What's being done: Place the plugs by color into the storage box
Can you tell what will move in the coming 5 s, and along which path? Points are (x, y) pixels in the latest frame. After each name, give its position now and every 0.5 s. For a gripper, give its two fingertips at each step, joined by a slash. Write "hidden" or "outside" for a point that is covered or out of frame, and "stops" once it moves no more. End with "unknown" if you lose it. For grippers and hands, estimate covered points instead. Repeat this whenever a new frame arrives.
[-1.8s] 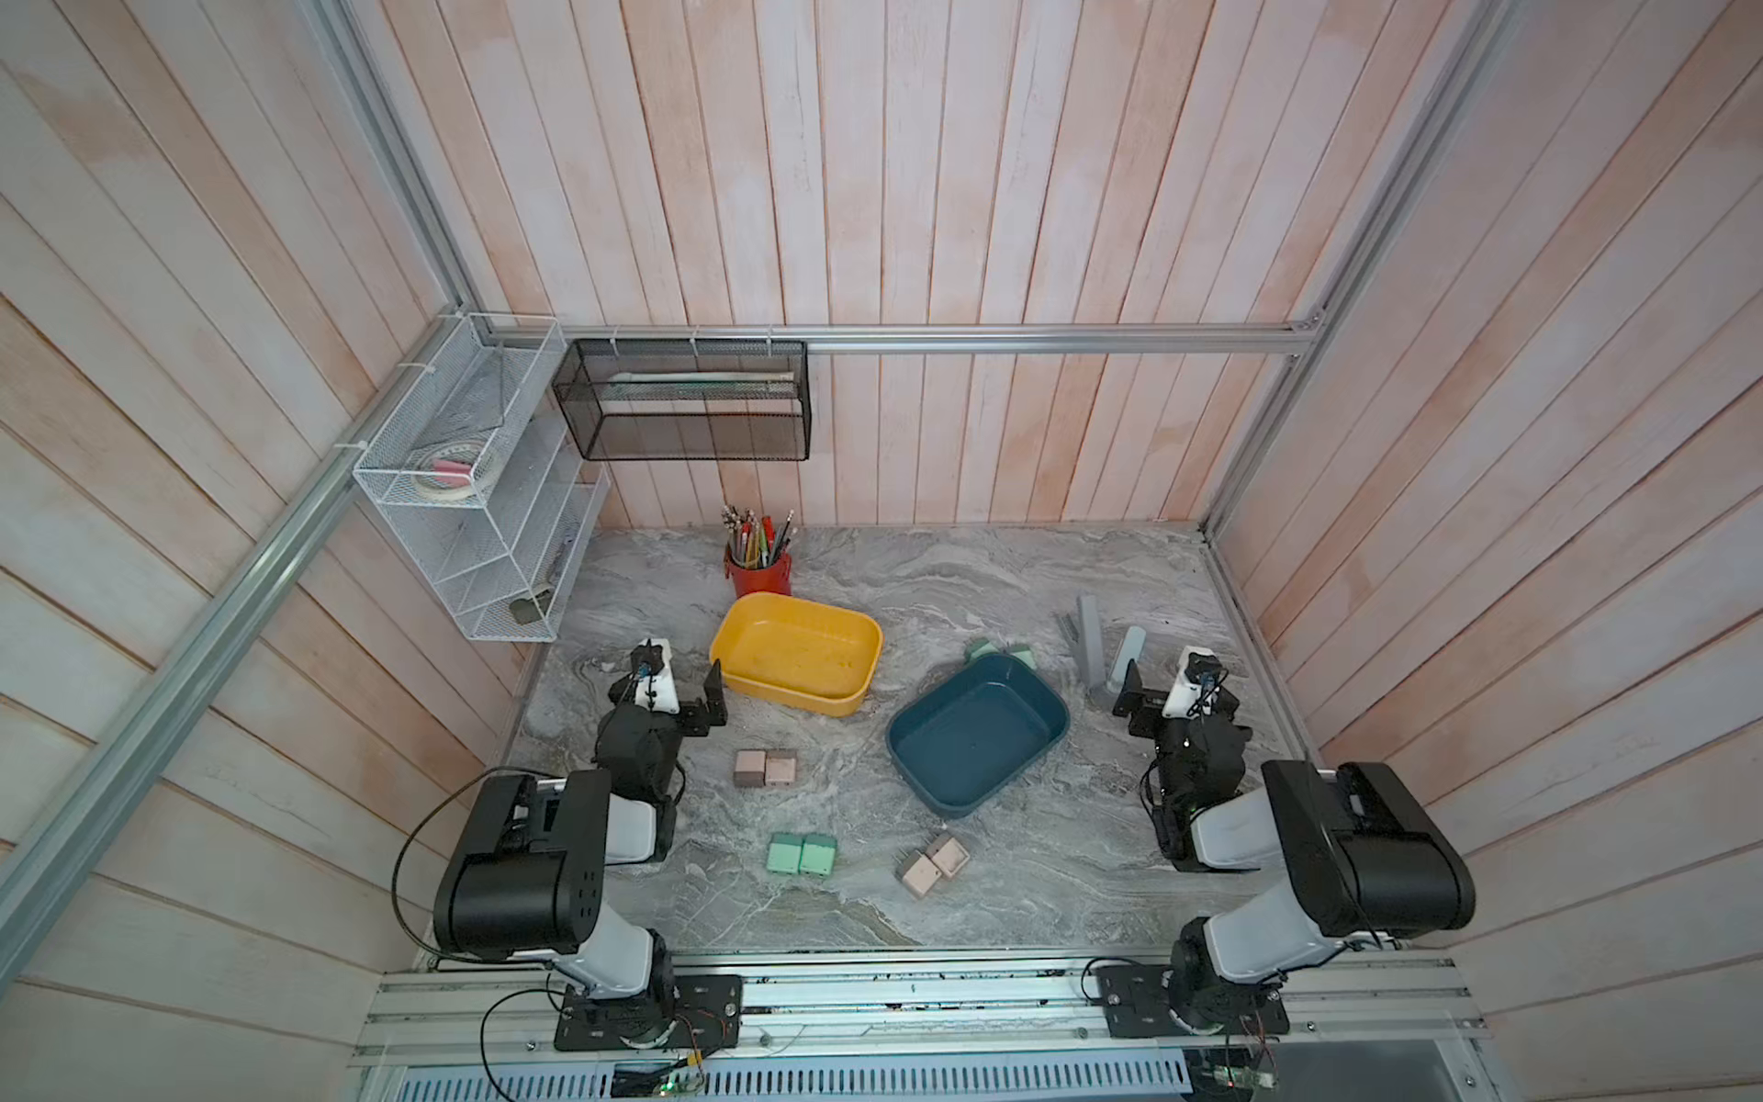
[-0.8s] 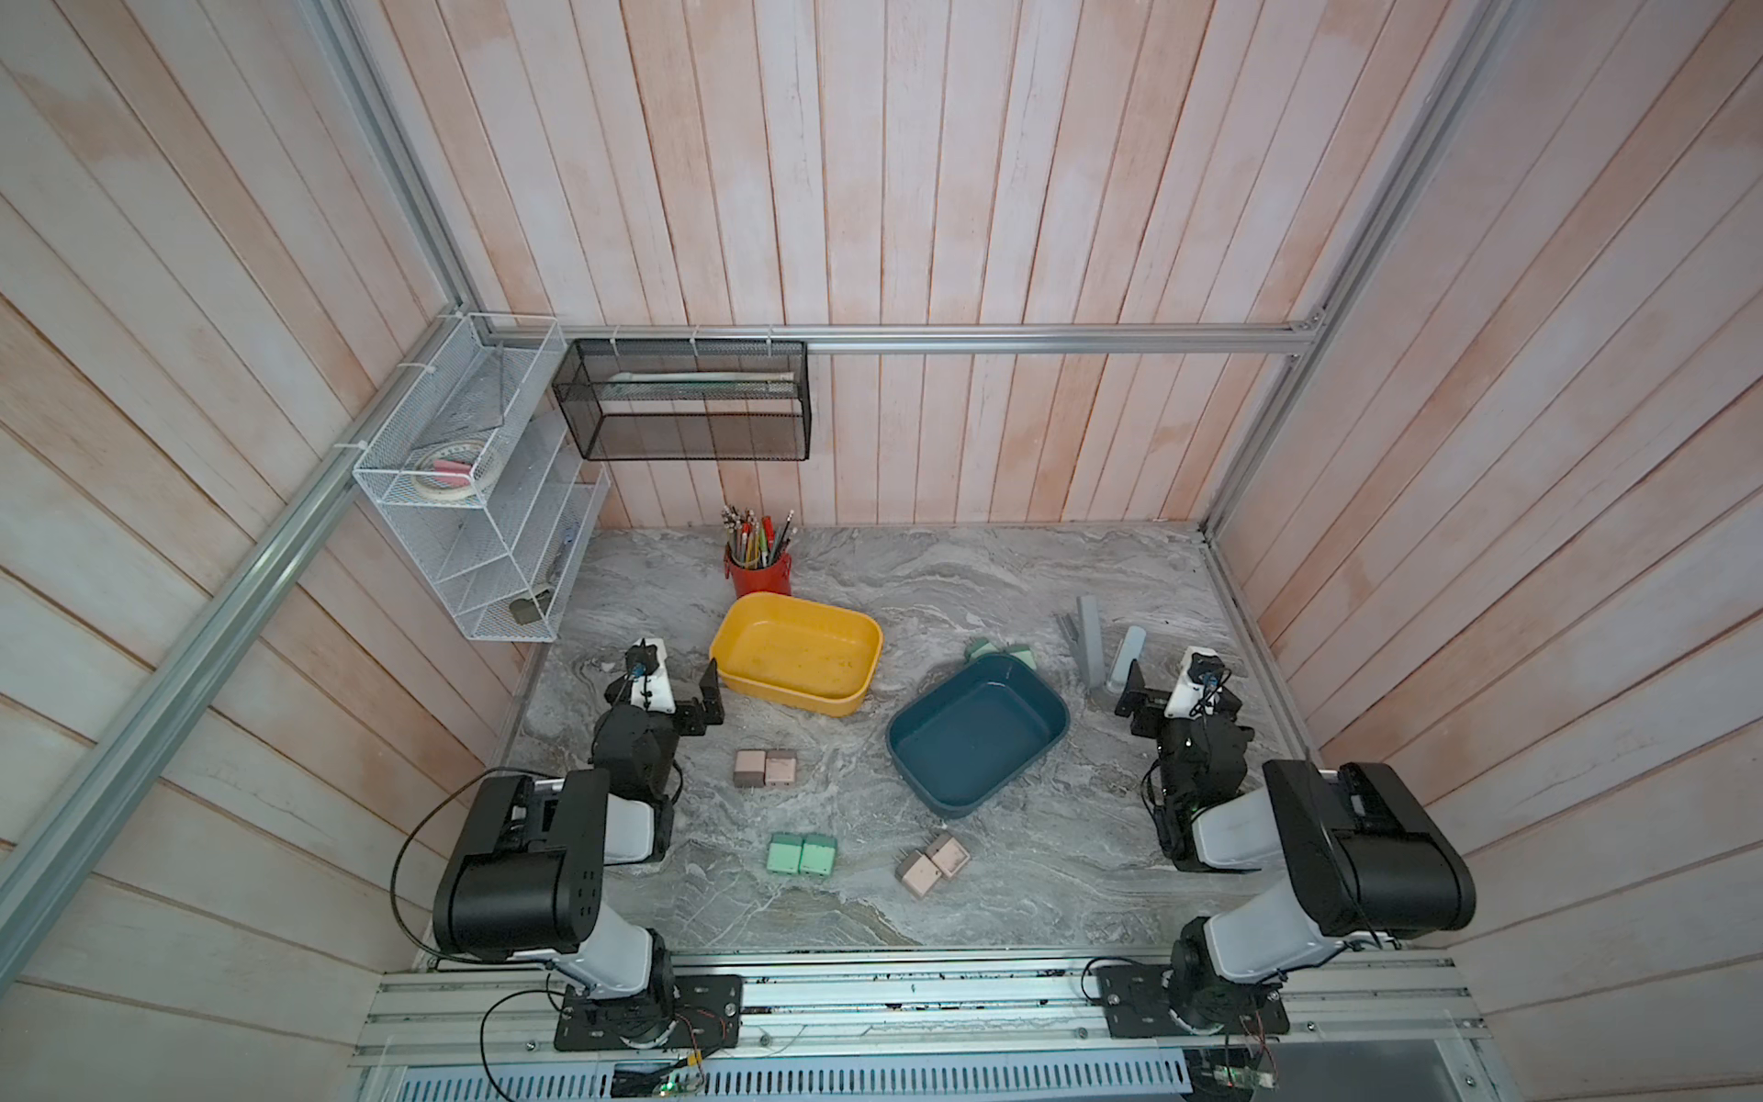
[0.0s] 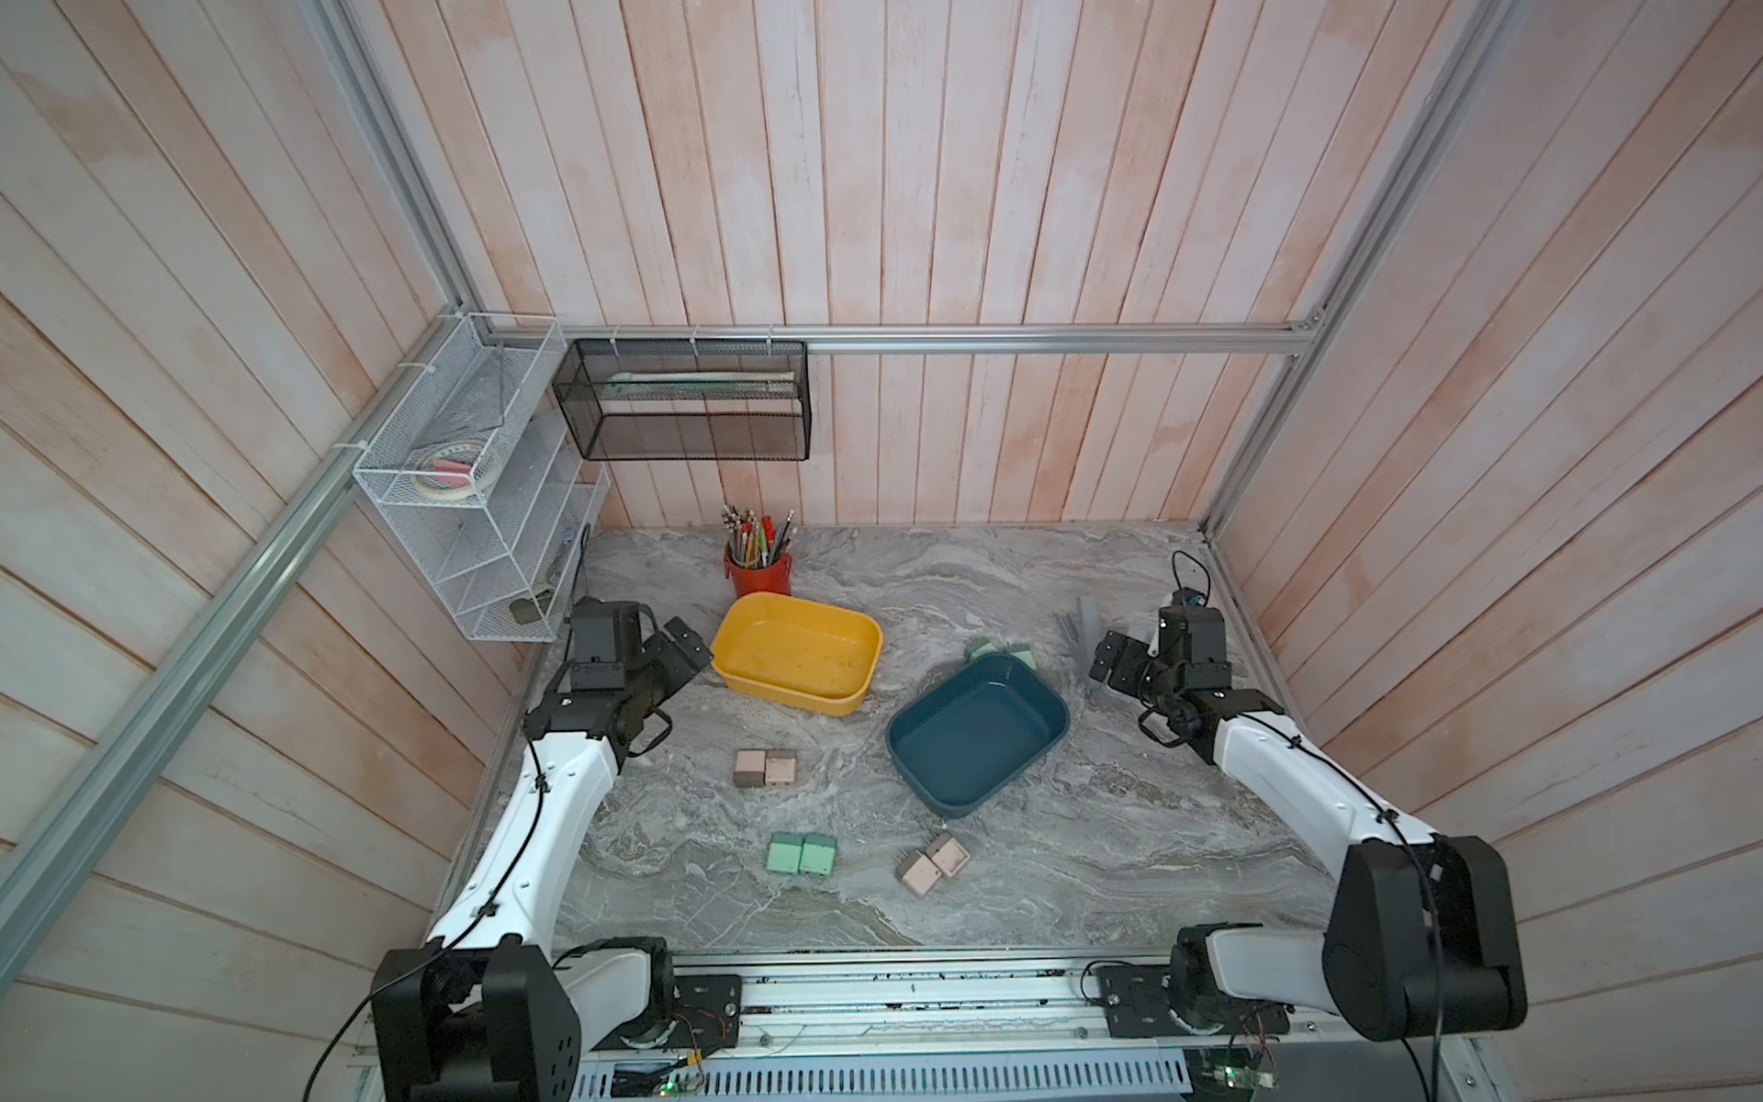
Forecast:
pink plug: (749, 769) (749, 769) (749, 769) (745, 770) (735, 775) (727, 775) (727, 716) (739, 640) (755, 653) (755, 671) (754, 685)
robot's left gripper: (646, 686)/(698, 639) (684, 770)/(742, 727) (714, 781)/(778, 759) (699, 777)/(759, 757) (697, 788)/(753, 767) (714, 781)/(741, 766) (714, 711)/(740, 698) (727, 631)/(753, 621) (743, 650)/(767, 640) (745, 664)/(768, 652) (741, 691)/(769, 673)
robot's right gripper: (1100, 648)/(1163, 672) (1074, 691)/(1134, 718) (1047, 709)/(1105, 732) stops

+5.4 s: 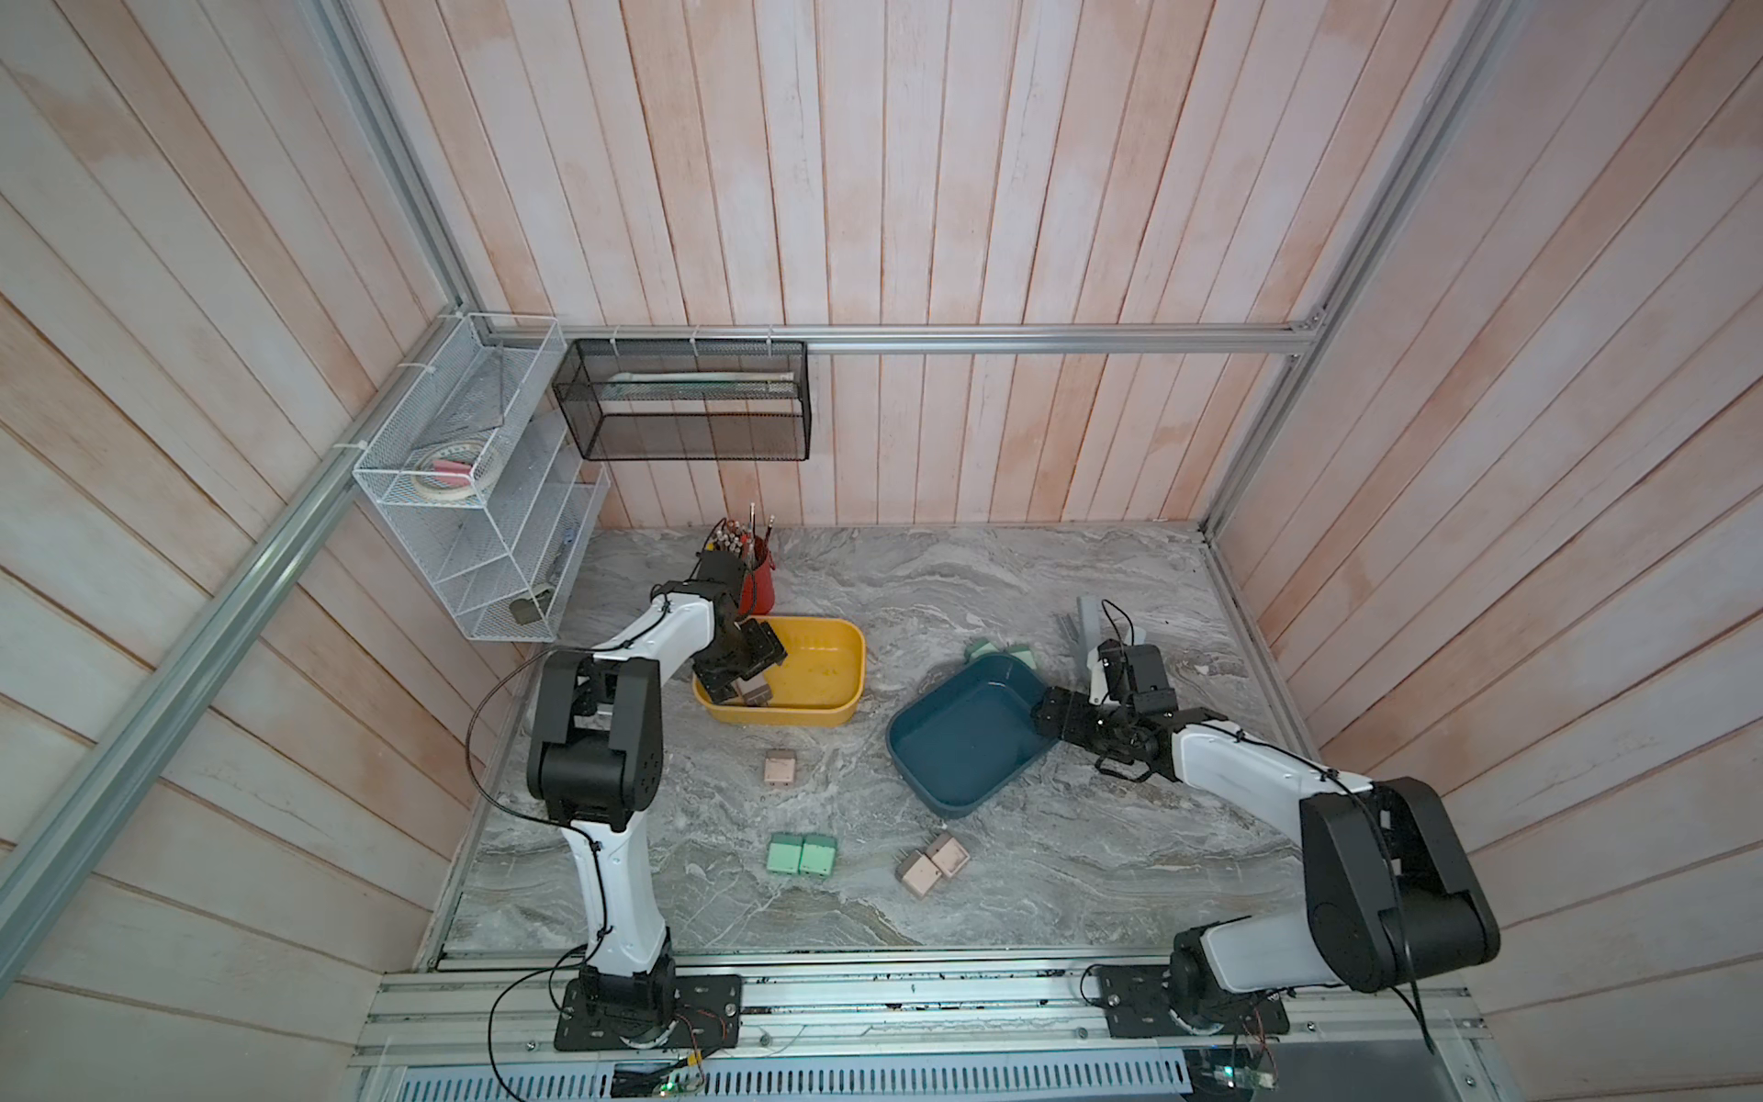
pink plug: (780, 769) (780, 769) (780, 769) (780, 769) (780, 769) (780, 769) (781, 773) (776, 785) (786, 724) (788, 684) (785, 669)
robot's left gripper: (738, 691)/(779, 663) (754, 700)/(815, 676) (749, 762)/(810, 749) (753, 760)/(810, 749) (756, 755)/(807, 747) (763, 756)/(810, 750) (772, 757)/(800, 754) (762, 780)/(791, 776) (774, 703)/(803, 701) (771, 656)/(798, 654) (776, 660)/(804, 657)

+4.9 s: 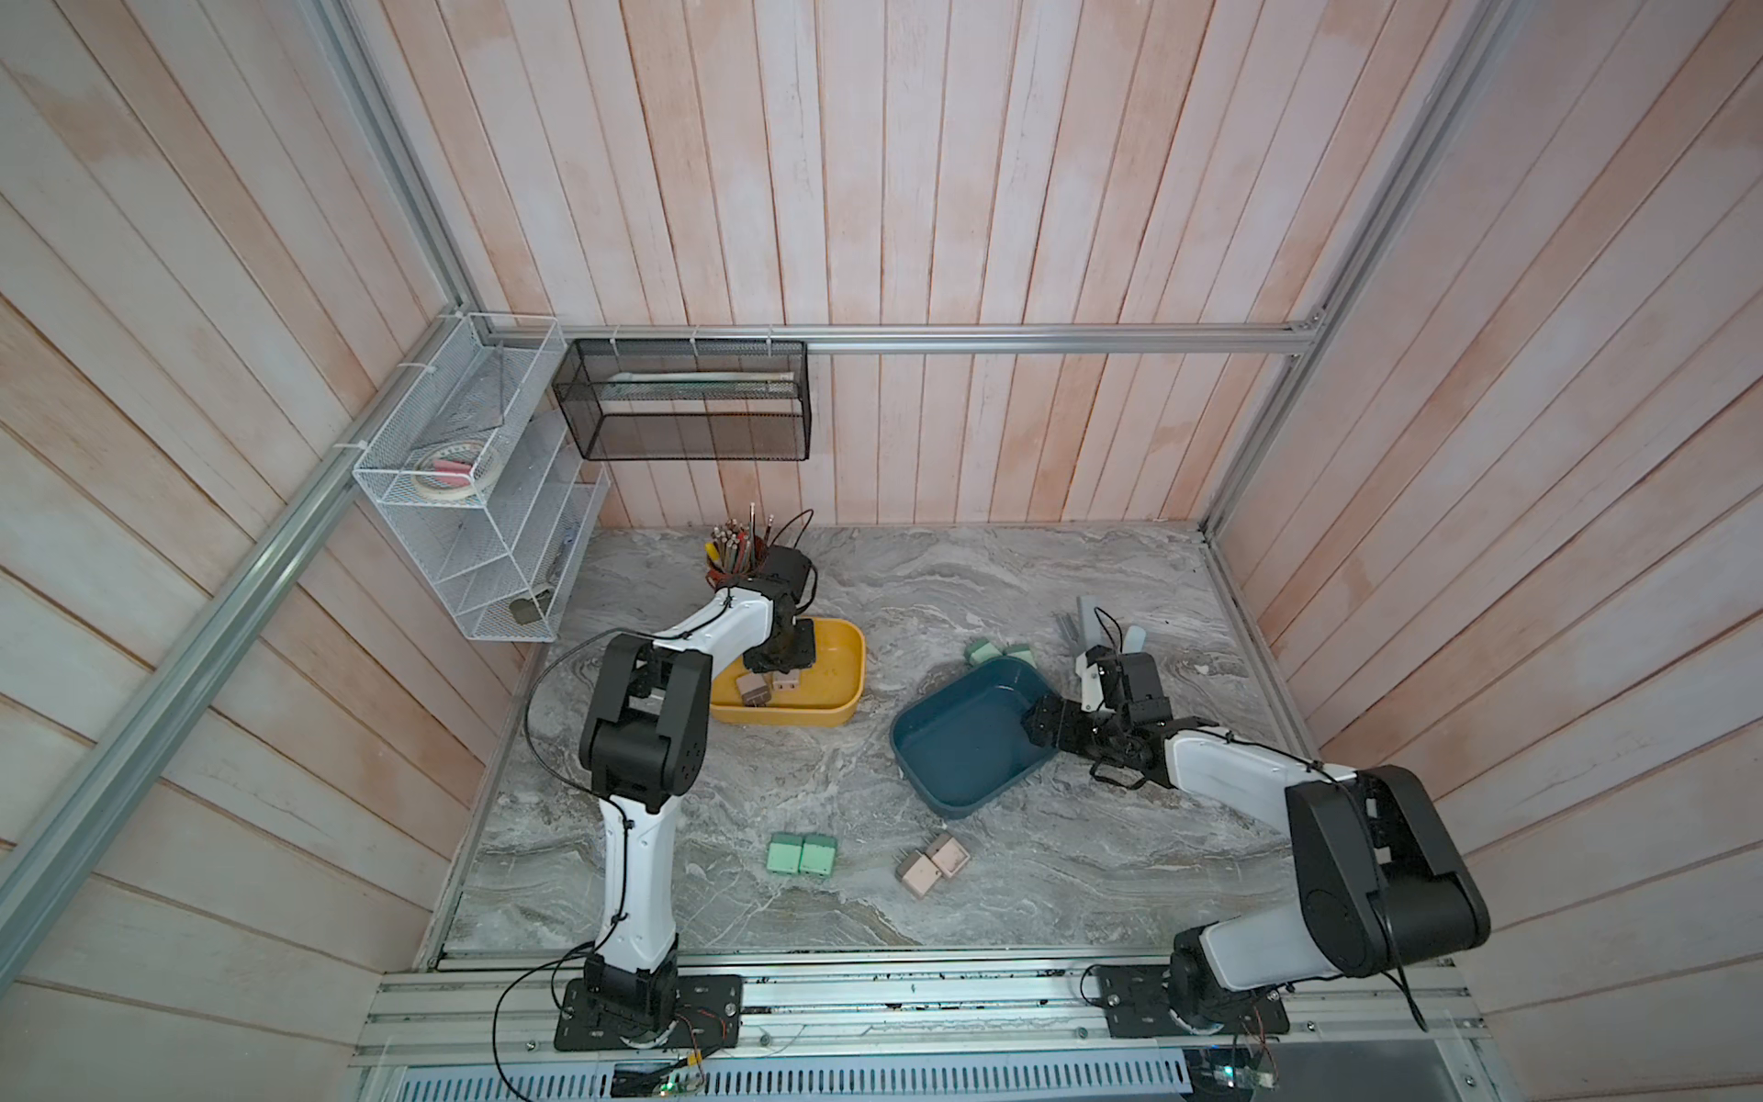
pink plug: (917, 873) (917, 873) (917, 873) (917, 873) (917, 873) (917, 873) (900, 884) (884, 822) (831, 699) (824, 666) (824, 672)
robot's left gripper: (776, 663)/(802, 660) (770, 659)/(812, 653) (789, 658)/(839, 644) (832, 779)/(883, 758) (895, 847)/(943, 815) (904, 895)/(941, 864) (892, 903)/(922, 881) (881, 846)/(911, 831) (814, 678)/(841, 663) stops
robot's right gripper: (1023, 721)/(1077, 736) (1023, 721)/(1077, 736) (1028, 721)/(1082, 739) (1012, 741)/(1065, 760) (1019, 736)/(1071, 762) (1025, 746)/(1076, 775) (1025, 747)/(1076, 776) (1028, 750)/(1079, 780) (1024, 749)/(1075, 780) (1016, 741)/(1067, 770) (1019, 738)/(1069, 765)

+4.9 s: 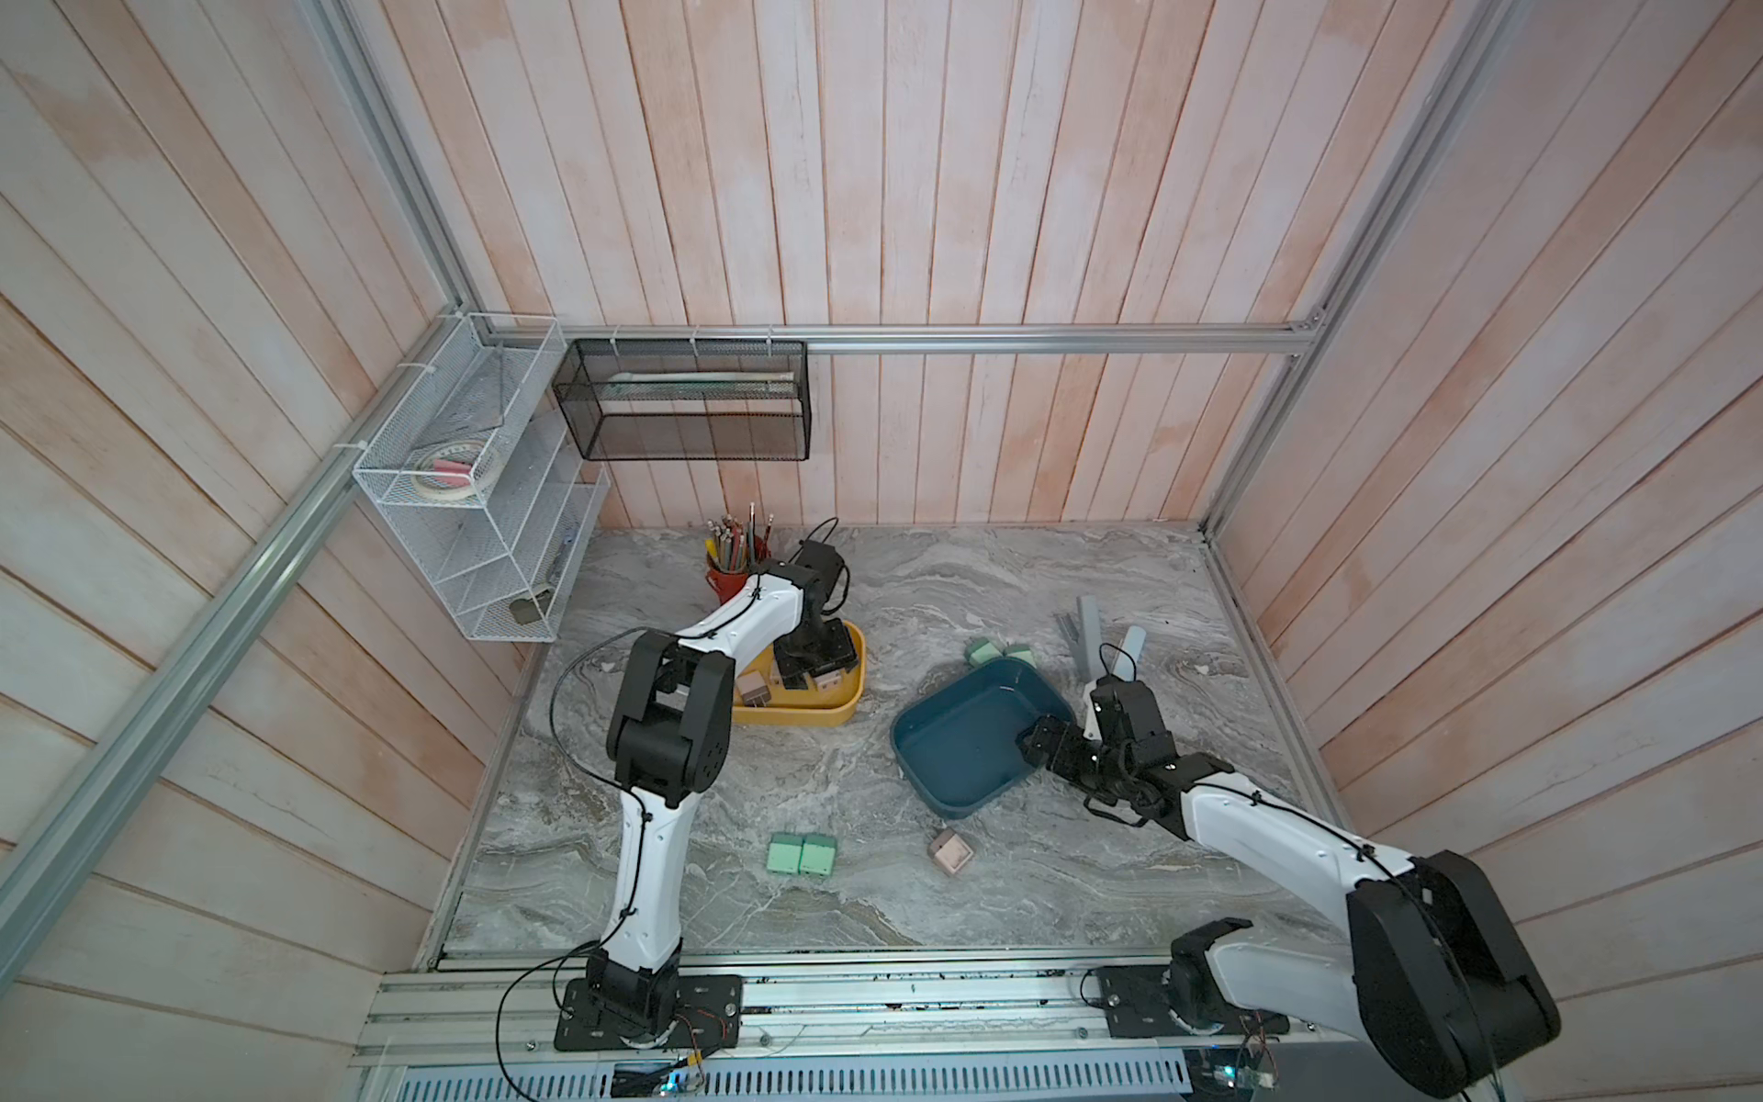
teal storage box: (981, 736) (981, 736) (937, 752) (906, 771) (907, 772) (914, 770) (978, 716) stops
pink plug: (950, 851) (950, 851) (953, 868) (959, 884) (959, 884) (959, 884) (959, 884) (958, 885) (946, 889) (920, 896) (919, 899)
robot's left gripper: (808, 684)/(848, 669) (795, 667)/(840, 646) (767, 750)/(814, 724) (755, 780)/(802, 753) (823, 813)/(870, 793) (853, 848)/(899, 829) (930, 771)/(976, 756) (858, 779)/(915, 756) (795, 839)/(853, 808) (813, 852)/(873, 824) (875, 870)/(937, 887)
robot's right gripper: (1019, 739)/(1070, 766) (979, 769)/(1027, 784) (932, 813)/(969, 820) (925, 812)/(963, 821) (953, 781)/(990, 797) (963, 791)/(1001, 808) (996, 804)/(1031, 823) (968, 853)/(1005, 867) (924, 853)/(959, 867) (891, 810)/(925, 825) (991, 829)/(1025, 855)

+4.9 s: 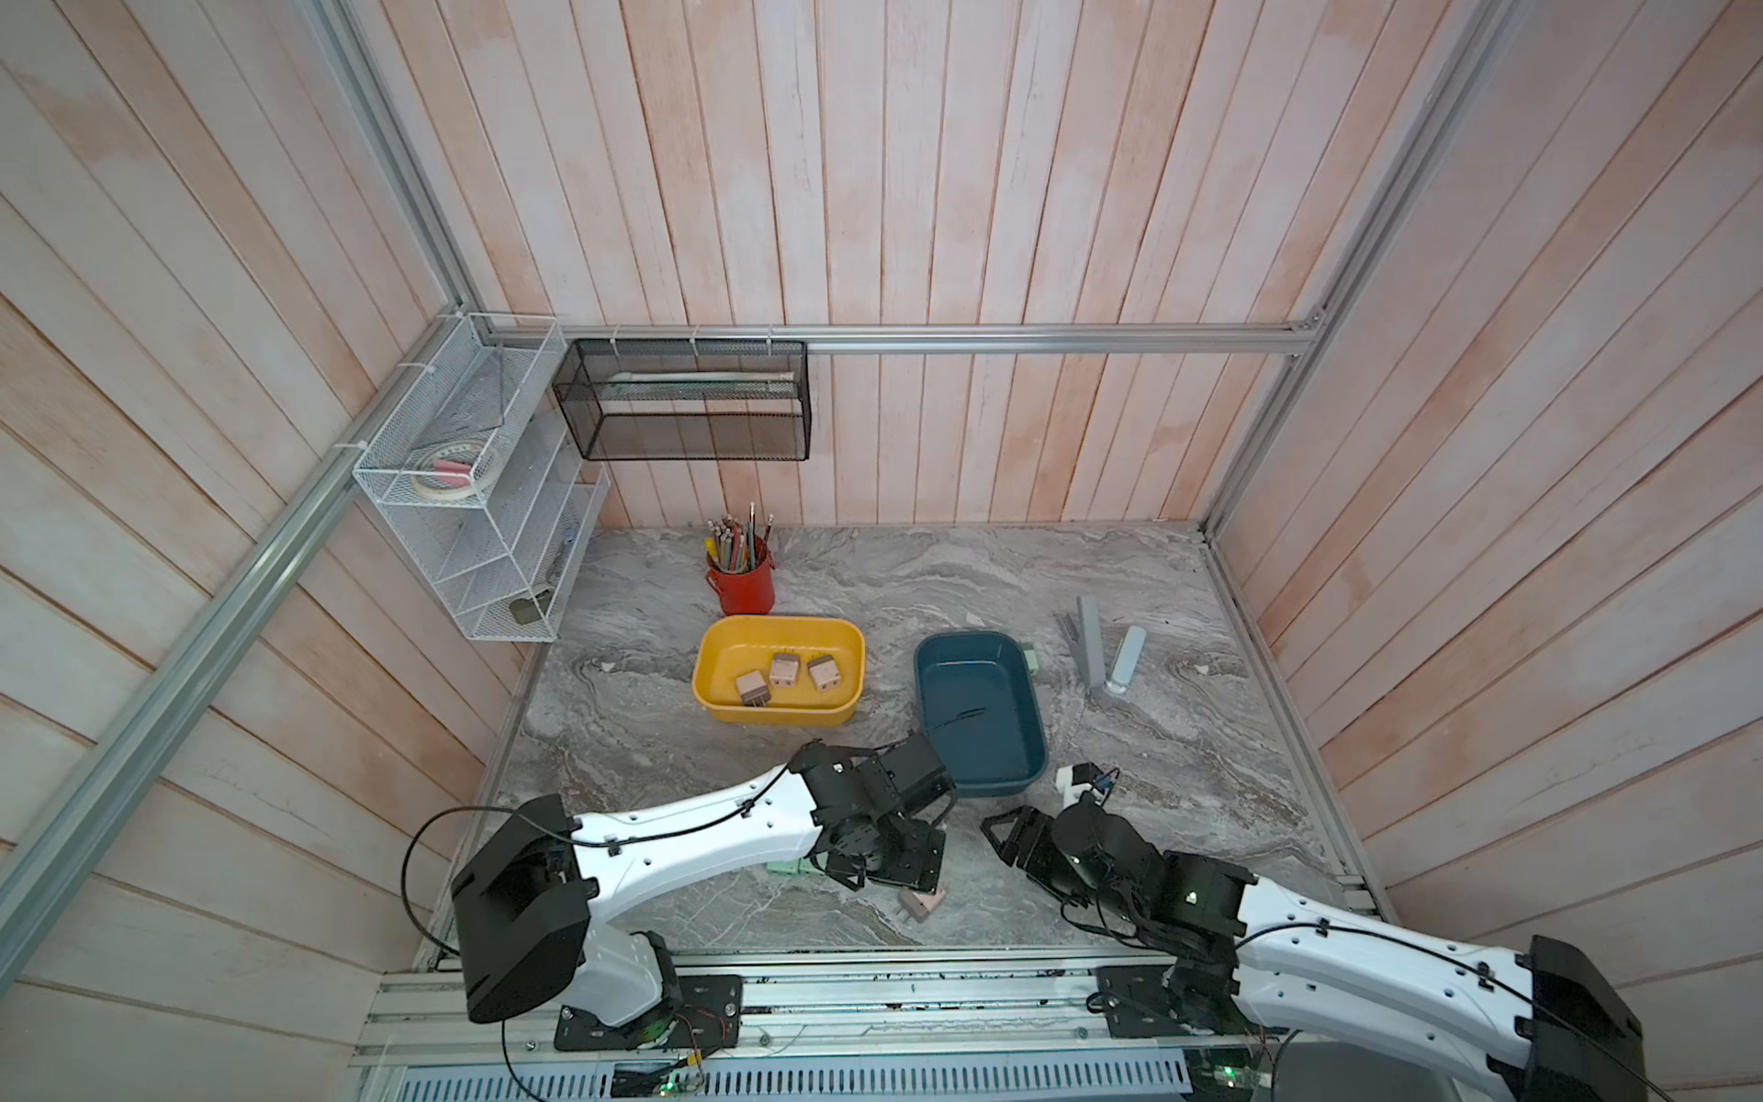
pink plug: (920, 898) (912, 902) (906, 904) (884, 852) (851, 767) (825, 704) (811, 680) (808, 694) stops
robot's left gripper: (871, 867)/(934, 878) (893, 877)/(944, 902) (905, 888)/(941, 909) (897, 874)/(927, 887) (861, 794)/(891, 798) (802, 662)/(829, 660) (804, 670)/(830, 668) (793, 702)/(825, 698) (790, 667)/(834, 659) (772, 685)/(818, 669) (762, 714)/(808, 696)
robot's right gripper: (985, 823)/(1018, 848) (1013, 826)/(1043, 856) (1021, 833)/(1052, 864) (1014, 837)/(1048, 866) (998, 826)/(1033, 855) (983, 821)/(1019, 847) (970, 811)/(1006, 835) (971, 809)/(1007, 834) (970, 780)/(1007, 803) (959, 704)/(997, 722) (908, 712)/(929, 718)

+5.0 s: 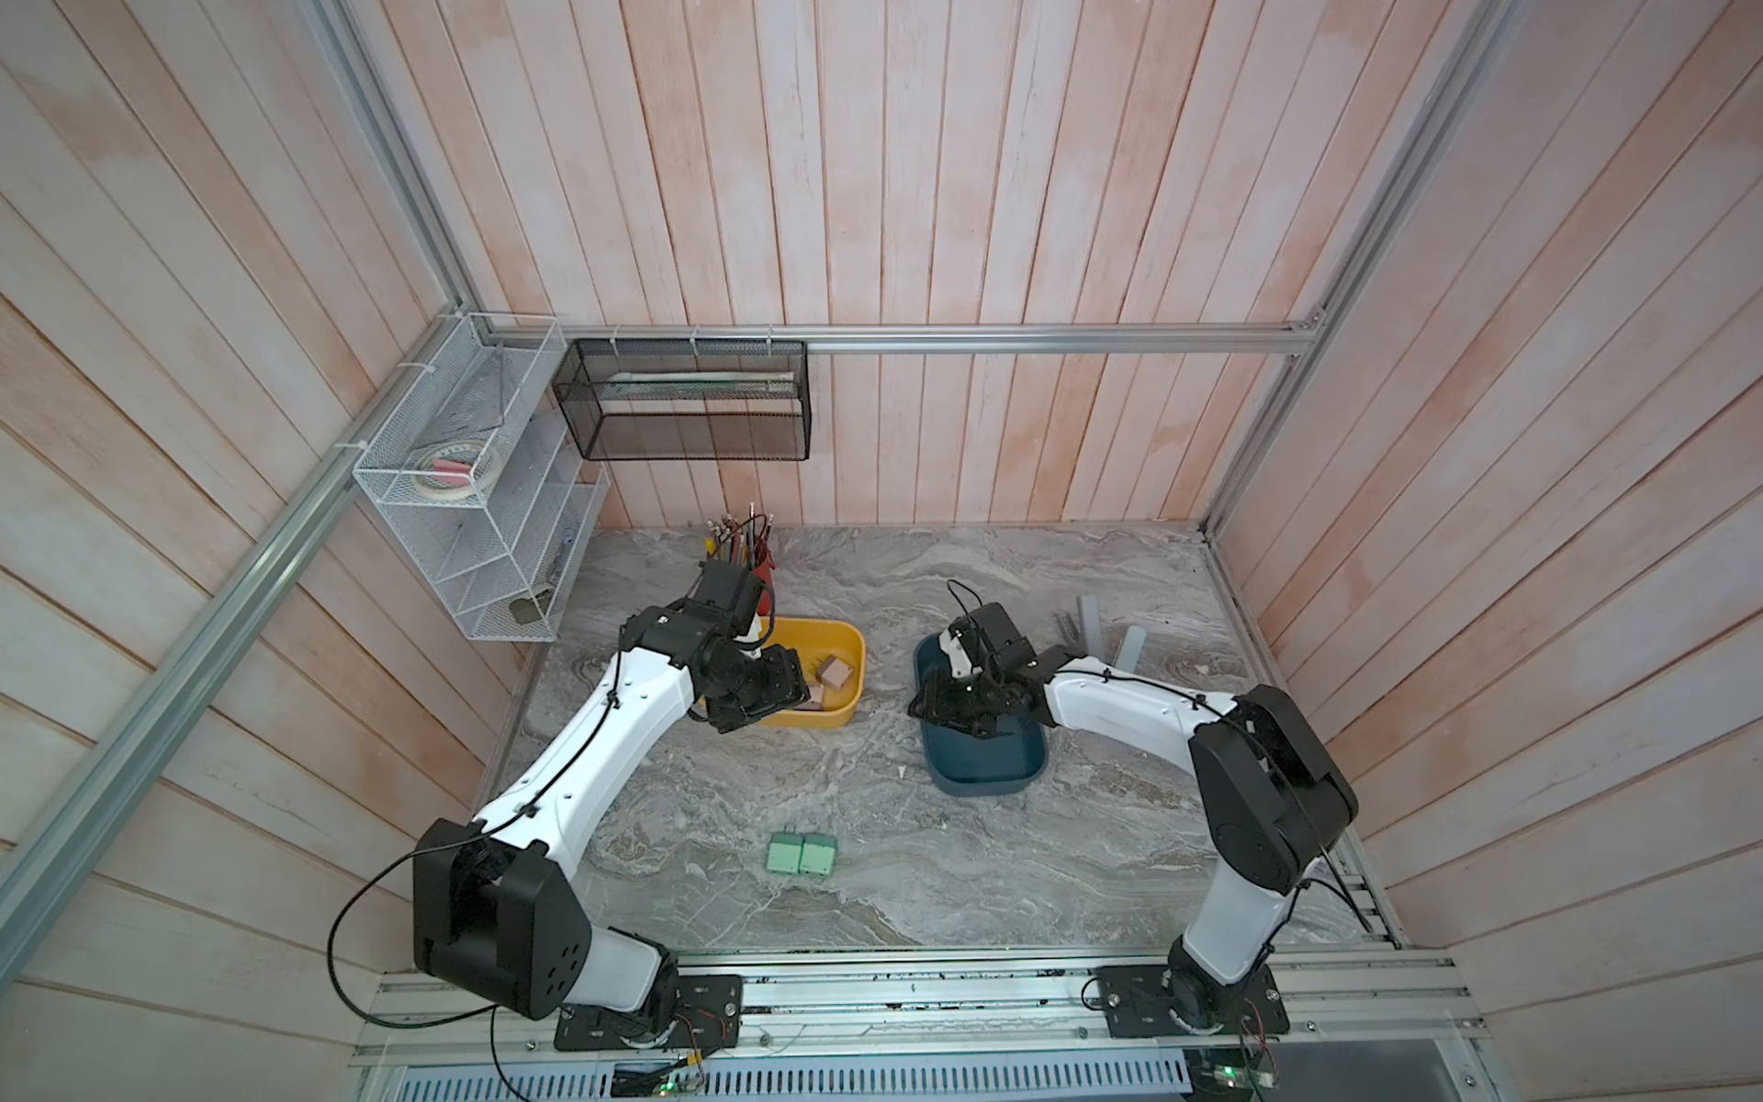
teal storage box: (981, 711) (960, 748) (932, 784) stops
robot's left gripper: (762, 714)/(808, 696) (769, 800)/(818, 786) (763, 863)/(815, 850) (754, 890)/(805, 880) (768, 853)/(810, 846) (758, 855)/(799, 849) (749, 862)/(793, 854) (772, 862)/(814, 858) (743, 887)/(787, 878) (754, 883)/(796, 876) (759, 850)/(811, 844)
robot's right gripper: (908, 712)/(930, 718) (894, 775)/(903, 777) (859, 808)/(870, 811) (866, 811)/(893, 821) (873, 816)/(903, 827) (874, 812)/(905, 824) (893, 807)/(926, 820) (911, 809)/(944, 824) (915, 809)/(948, 825) (921, 812)/(955, 828) (930, 815)/(964, 831)

